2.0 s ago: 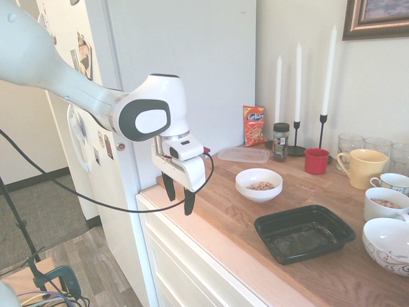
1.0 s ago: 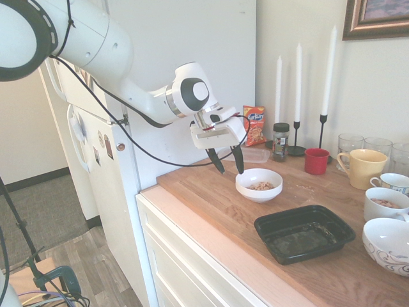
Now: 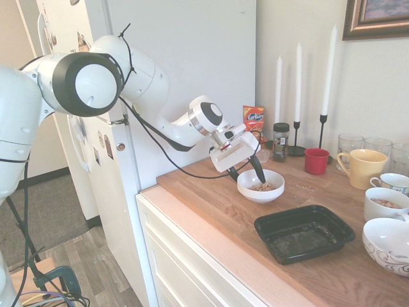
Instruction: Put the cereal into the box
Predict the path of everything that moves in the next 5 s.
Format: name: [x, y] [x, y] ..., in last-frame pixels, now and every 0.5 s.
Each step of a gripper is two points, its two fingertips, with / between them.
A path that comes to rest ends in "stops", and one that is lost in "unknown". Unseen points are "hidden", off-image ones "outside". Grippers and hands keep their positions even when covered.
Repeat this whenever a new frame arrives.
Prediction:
white bowl: [261, 186] [261, 186] [263, 187] [264, 188] [265, 187] [283, 166] [307, 154] [302, 162] [297, 177] [297, 185] [300, 193]
ring-shaped cereal: [263, 188] [263, 188] [265, 189] [266, 189] [267, 188] [284, 169] [305, 159] [300, 168] [295, 186] [295, 194] [298, 202]
robot gripper: [243, 186]/[263, 182] [244, 187]/[265, 184] [245, 188]/[260, 187] [247, 190]/[255, 189] [248, 189]/[253, 189] [263, 166]/[269, 167] [283, 148]/[289, 151] [280, 149]/[285, 152] [278, 159]/[281, 163] [279, 164]/[282, 168] [284, 170]/[287, 174]

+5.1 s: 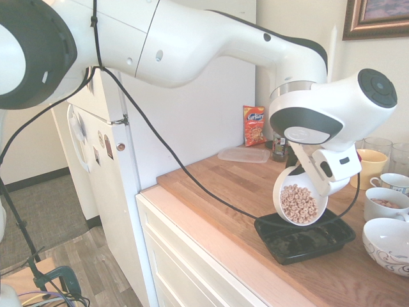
white bowl: [300, 195] [303, 193] [304, 192] [307, 190] [309, 187] [309, 185] [312, 182] [308, 184] [311, 176] [277, 157] [257, 147]
ring-shaped cereal: [298, 204] [302, 204] [304, 209] [307, 215] [310, 221] [311, 226] [312, 226] [311, 231] stops
robot gripper: [285, 171]/[288, 175] [289, 168]/[293, 172] [294, 169]/[298, 173] [298, 167]/[303, 171] [302, 165]/[307, 169] [304, 164]/[308, 168] [308, 161]/[313, 164] [305, 163]/[309, 166] [304, 153]/[309, 157] [265, 144]/[270, 148] [240, 141]/[246, 144]

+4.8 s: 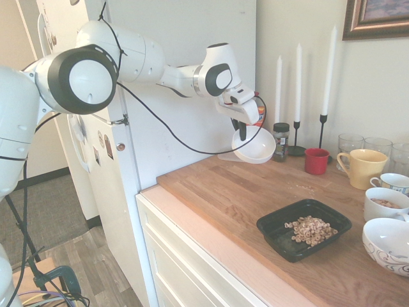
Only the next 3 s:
white bowl: [254, 145] [264, 152] [267, 162] [268, 173] [264, 175] [262, 174] [260, 176]
robot gripper: [238, 138]/[243, 141] [247, 150]/[252, 152] [251, 161]/[256, 162] [252, 172]/[257, 173] [249, 175]/[254, 176] [246, 161]/[255, 161] [246, 160]/[259, 158]

